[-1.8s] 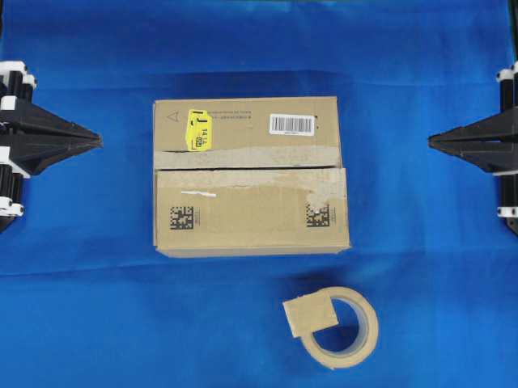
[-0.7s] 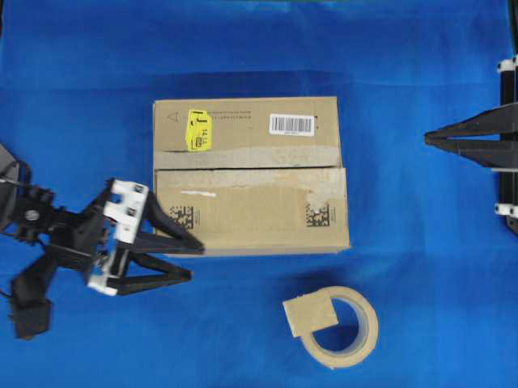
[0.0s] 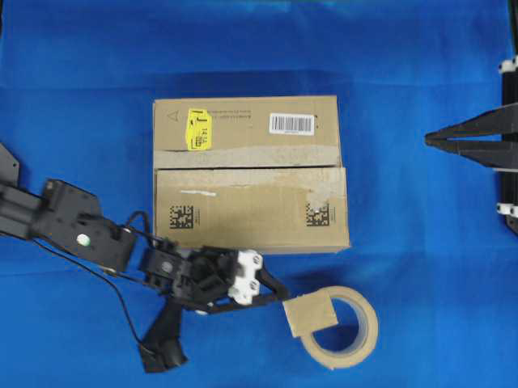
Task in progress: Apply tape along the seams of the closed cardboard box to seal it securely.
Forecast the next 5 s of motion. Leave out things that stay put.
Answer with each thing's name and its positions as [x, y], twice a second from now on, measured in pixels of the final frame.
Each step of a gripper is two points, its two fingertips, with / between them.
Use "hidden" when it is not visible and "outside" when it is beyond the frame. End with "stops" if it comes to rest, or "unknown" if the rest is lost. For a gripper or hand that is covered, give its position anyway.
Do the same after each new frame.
square piece of tan tape: [310, 314] [310, 314] [311, 314] [308, 317] [297, 300] [281, 244] [266, 188] [254, 168] stops
robot's left gripper: [289, 301]/[264, 307] [305, 311]/[282, 313] [285, 314]/[283, 314] [296, 325]/[293, 325] [273, 303]/[271, 303] [257, 185]/[256, 187] [252, 168]/[250, 170] [246, 166]/[243, 168] [241, 163]/[238, 164] stops
robot's right gripper: [436, 147]/[435, 138] [434, 149]/[434, 141] [432, 151]/[432, 142] [432, 151]/[432, 143] [432, 159]/[432, 150] [425, 162]/[425, 153] [421, 163]/[420, 155] [410, 166]/[409, 158] [390, 170]/[389, 162] [316, 169]/[315, 148] [265, 175]/[266, 133]

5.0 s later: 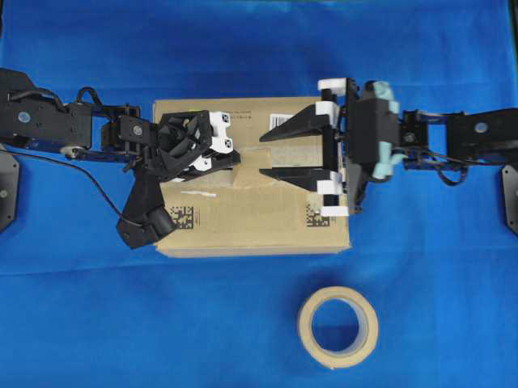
robot's left gripper: [241, 162]/[238, 163] [241, 162]/[238, 163] [241, 162]/[238, 163] [241, 161]/[238, 162] [236, 162]/[234, 163] [245, 157]/[226, 165] [252, 158]/[217, 169] [248, 158]/[211, 168] [245, 158]/[207, 168] [244, 148]/[212, 169] [240, 133]/[235, 183]
robot's right gripper: [266, 175]/[267, 133] [249, 181]/[251, 144] [248, 179]/[250, 150] [252, 180]/[254, 152] [253, 180]/[256, 152] [253, 180]/[256, 152] [253, 180]/[256, 152] [253, 180]/[256, 152] [253, 180]/[256, 152] [253, 180]/[256, 153] [257, 178]/[259, 150]

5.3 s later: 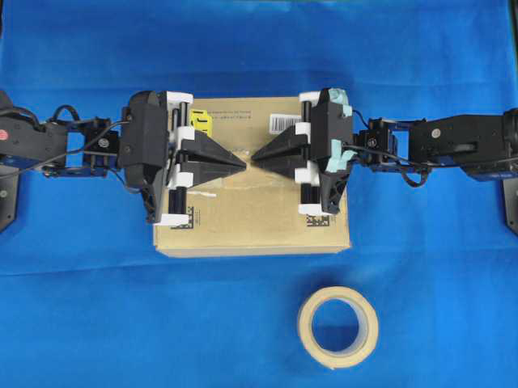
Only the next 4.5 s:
robot's left gripper: [245, 163]/[245, 167] [256, 163]/[256, 166] [254, 157]/[254, 160] [229, 157]/[229, 160] [247, 178]/[247, 182] [256, 182]/[256, 185] [239, 184]/[239, 188] [221, 190]/[221, 193] [193, 174]/[193, 178] [99, 158]/[99, 162]
robot's right gripper: [256, 164]/[257, 150] [255, 152]/[256, 146] [250, 157]/[250, 151] [262, 164]/[263, 158] [262, 161]/[263, 155] [248, 174]/[249, 168] [260, 186]/[261, 180] [283, 197]/[283, 192] [325, 186]/[324, 179] [428, 182]/[427, 176]

